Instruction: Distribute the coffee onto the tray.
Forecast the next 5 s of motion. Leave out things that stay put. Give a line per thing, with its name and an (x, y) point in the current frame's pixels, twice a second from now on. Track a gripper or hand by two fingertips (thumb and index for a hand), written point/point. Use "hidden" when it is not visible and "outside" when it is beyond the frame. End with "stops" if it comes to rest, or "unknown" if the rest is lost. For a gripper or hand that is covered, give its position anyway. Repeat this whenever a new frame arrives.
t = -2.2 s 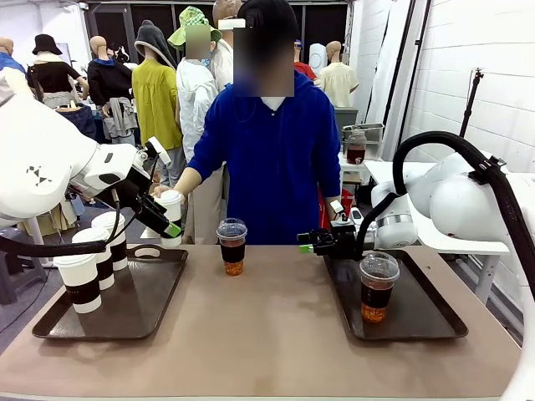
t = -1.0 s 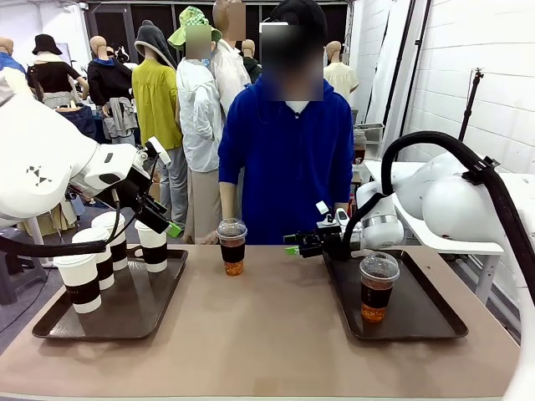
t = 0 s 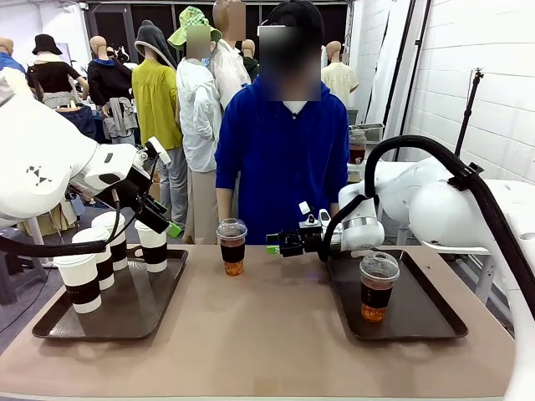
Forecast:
clear plastic cup of coffee: (232, 247) (232, 247) (232, 247) (232, 247) (232, 247) (232, 247) (232, 247) (232, 247) (239, 238) (246, 227) (260, 217)
hand on the right: (329, 238)/(332, 248) (319, 228)/(321, 238) outside outside outside outside outside outside outside outside outside
robot's right gripper: (266, 240)/(266, 250) (266, 240)/(266, 250) (261, 245)/(261, 255) (254, 245)/(254, 256) (247, 243)/(246, 254) (242, 242)/(241, 254) (235, 244)/(235, 255) (229, 245)/(229, 256) (225, 246)/(225, 255) (226, 241)/(227, 250) (248, 217)/(251, 224)

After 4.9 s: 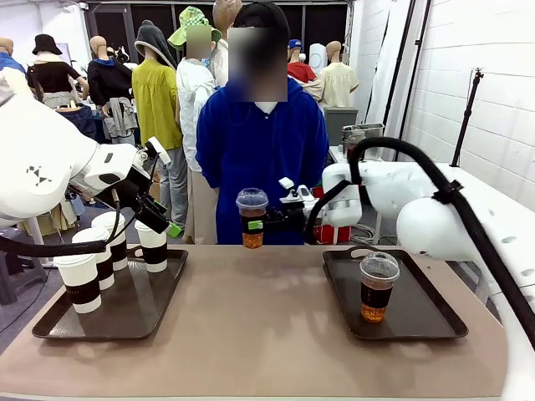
clear plastic cup of coffee: (252, 218) (290, 212) (308, 216) (320, 222) (330, 228) (347, 236) (353, 249) stops
robot's right gripper: (241, 220)/(244, 228) (280, 211)/(285, 218) (312, 220)/(317, 228) (316, 225)/(322, 233) (320, 228)/(325, 235) (340, 236)/(344, 244) (344, 249)/(348, 258) (345, 250)/(348, 259) (346, 249)/(350, 260) (355, 247)/(359, 257) (377, 250)/(380, 260)

